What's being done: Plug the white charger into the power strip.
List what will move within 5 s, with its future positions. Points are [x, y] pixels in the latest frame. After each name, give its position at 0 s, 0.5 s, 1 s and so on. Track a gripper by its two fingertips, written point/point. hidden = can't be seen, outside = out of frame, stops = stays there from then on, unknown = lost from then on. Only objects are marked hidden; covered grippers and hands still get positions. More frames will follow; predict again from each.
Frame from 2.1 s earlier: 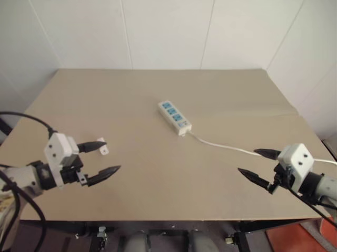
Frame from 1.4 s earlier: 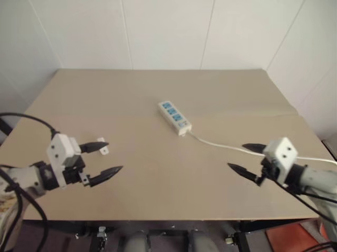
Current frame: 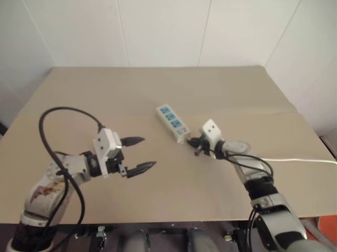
white power strip with blue sockets: [173, 123] [181, 139] [183, 142] [182, 142] [181, 142] [173, 149] [165, 163] [163, 168] [162, 169] stops
left gripper: [145, 139]/[156, 162] [142, 139]/[154, 162] [141, 139]/[152, 162] [140, 139]/[151, 162] [140, 139]/[151, 162] [132, 133]/[143, 156] [121, 123]/[129, 147] [112, 123]/[115, 142] [111, 128]/[110, 139] [111, 134]/[106, 139] [112, 141]/[103, 145]
right gripper: [189, 139]/[187, 141] [206, 148]/[199, 157] [209, 141]/[196, 152] [202, 139]/[187, 149] [196, 143]/[181, 153] [190, 147]/[178, 159] [184, 155]/[177, 173] [181, 158]/[176, 177] [180, 159]/[175, 179] stops

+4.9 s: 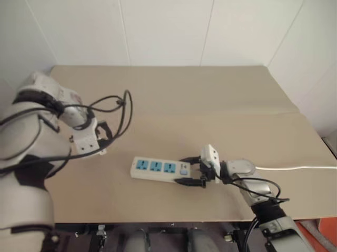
white charger: [100, 146] hidden hidden hidden hidden [155, 100] [160, 111] [166, 129] [170, 157] [170, 166] [169, 169]
left gripper: [111, 140]/[105, 143] [115, 144]/[97, 153] [113, 142]/[95, 152] [114, 144]/[98, 153] [110, 146]/[102, 150] [153, 101]/[153, 112] [164, 101]/[169, 112] [170, 118]/[176, 129] [175, 148]/[178, 159] [175, 158]/[178, 168] [174, 161]/[176, 171]

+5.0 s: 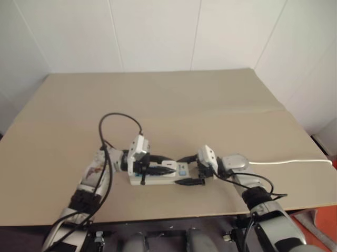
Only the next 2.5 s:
left gripper: [174, 161]/[176, 171] [173, 162]/[176, 172] [173, 163]/[175, 173] [172, 164]/[175, 174] [164, 154]/[165, 172] [154, 145]/[153, 171]

